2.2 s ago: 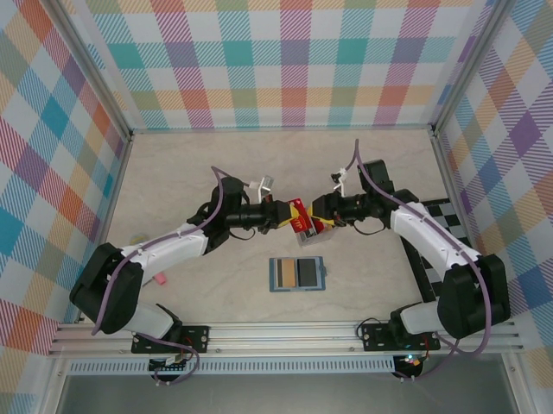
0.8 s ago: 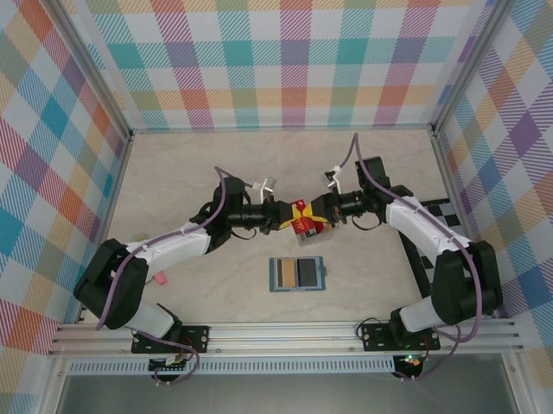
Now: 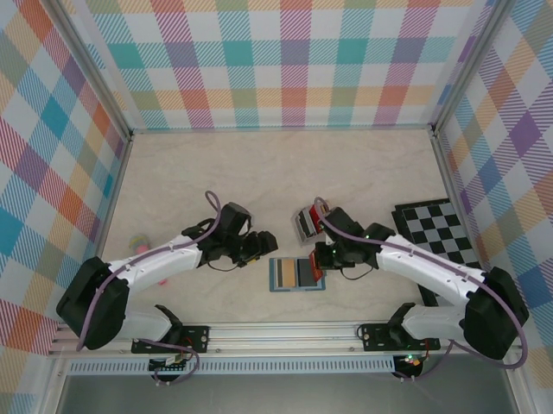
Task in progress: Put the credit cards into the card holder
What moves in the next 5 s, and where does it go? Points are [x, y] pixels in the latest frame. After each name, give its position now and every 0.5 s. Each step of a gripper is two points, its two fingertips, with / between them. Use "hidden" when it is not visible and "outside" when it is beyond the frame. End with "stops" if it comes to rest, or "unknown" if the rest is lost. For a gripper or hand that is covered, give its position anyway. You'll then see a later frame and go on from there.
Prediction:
red credit card: [317, 265] [322, 270] [322, 271] [316, 268] [307, 266] [309, 262] [315, 257] [321, 253] [308, 264] [297, 269] [292, 271]
robot's left gripper: [259, 257]/[276, 249] [263, 268]/[278, 262] [264, 274]/[276, 270] [264, 274]/[274, 271] [263, 267]/[280, 261] [272, 268]/[289, 263] [275, 267]/[290, 263] [266, 263]/[284, 258] [264, 272]/[279, 267] [266, 274]/[277, 270] [266, 274]/[274, 271]
robot's right gripper: [318, 261]/[318, 261] [325, 268]/[325, 268] [321, 268]/[321, 268] [314, 264]/[315, 265] [306, 263]/[307, 263] [305, 264]/[306, 264] [305, 263]/[306, 263] [322, 251]/[323, 252] [306, 266]/[307, 266] [299, 268]/[300, 268] [295, 270]/[296, 270]

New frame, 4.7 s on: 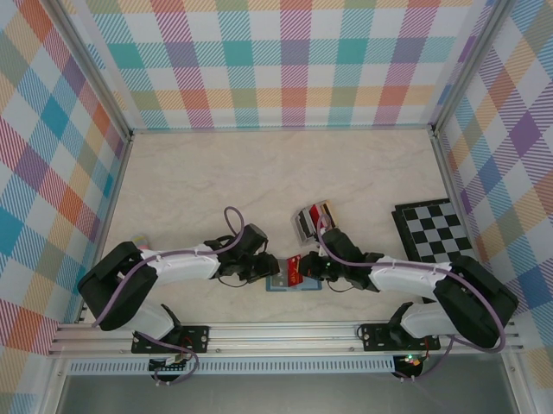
red credit card: [295, 270] [290, 272] [288, 274] [286, 275] [286, 274] [286, 274] [286, 273] [285, 271] stops
robot's right gripper: [298, 268]/[299, 269] [294, 270]/[295, 271] [290, 272]/[295, 274] [295, 276]/[295, 276] [294, 273]/[297, 275] [289, 277]/[294, 278] [295, 274]/[295, 274] [297, 273]/[297, 273] [287, 275]/[289, 276] [290, 274]/[295, 275] [284, 272]/[286, 273]

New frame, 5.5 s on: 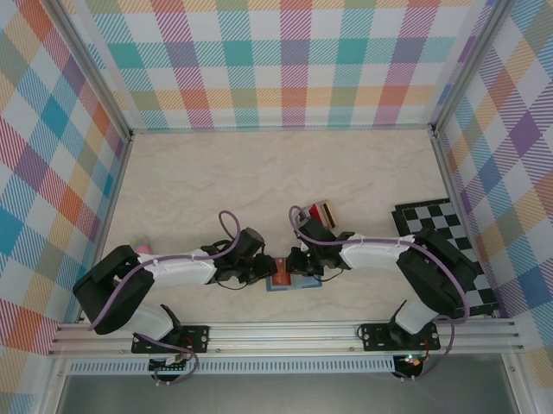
red credit card: [281, 272] [281, 272] [281, 272] [281, 272] [281, 272] [285, 271] [290, 270] [291, 270] [291, 270] [292, 268] hidden
blue card holder wallet: [293, 272] [293, 272] [293, 272] [293, 272] [293, 272] [298, 272] [302, 273] [302, 273] [301, 273] [301, 272] [309, 270]
robot's left gripper: [266, 275]/[275, 271] [261, 274]/[273, 269] [250, 256]/[265, 250] [255, 247]/[271, 238] [254, 267]/[271, 256] [267, 266]/[281, 258] [281, 257]/[290, 251] [273, 257]/[287, 249] [274, 263]/[289, 256] [282, 255]/[292, 249] [305, 264]/[315, 258]
robot's right gripper: [287, 270]/[290, 271] [293, 262]/[301, 263] [313, 224]/[334, 223] [303, 220]/[320, 215] [308, 256]/[330, 253] [309, 264]/[326, 262] [316, 264]/[323, 263] [319, 271]/[337, 272] [319, 272]/[327, 273] [319, 272]/[326, 273] [322, 270]/[332, 271]

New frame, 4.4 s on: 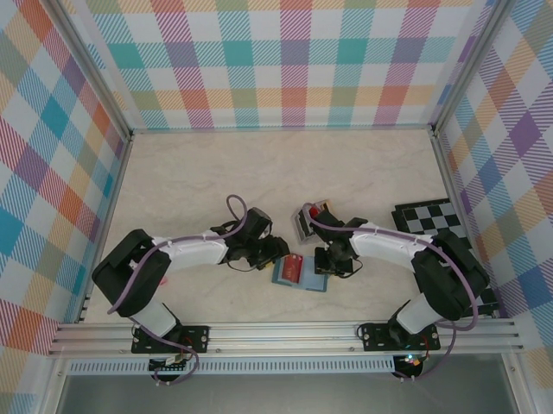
blue card holder wallet: [300, 273] [308, 270] [311, 270] stops
robot's left gripper: [276, 261]/[288, 255] [302, 261]/[312, 255] [303, 264]/[314, 258] [302, 265]/[312, 260] [302, 265]/[312, 260] [294, 264]/[307, 260] [288, 265]/[299, 263] [295, 270]/[305, 268] stops
robot's right gripper: [320, 272]/[327, 273] [317, 270]/[326, 271] [330, 269]/[340, 270] [334, 269]/[338, 270] [335, 269]/[338, 270] [334, 267]/[334, 267] [333, 268]/[333, 268] [328, 267]/[328, 267] [319, 268]/[319, 268] [316, 269]/[316, 269] [314, 270]/[314, 270]

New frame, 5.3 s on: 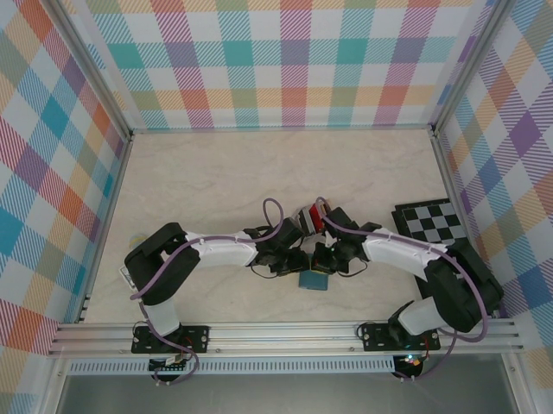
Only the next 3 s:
robot's left gripper: [296, 271]/[305, 269] [297, 271]/[306, 269] [297, 270]/[306, 268] [266, 248]/[286, 246] [149, 218]/[182, 205] [164, 214]/[194, 208] [170, 209]/[199, 204]
robot's right gripper: [314, 270]/[314, 270] [316, 272]/[316, 272] [314, 268]/[318, 270] [338, 222]/[365, 227] [376, 210]/[406, 213] [363, 202]/[391, 201] [365, 201]/[394, 201]

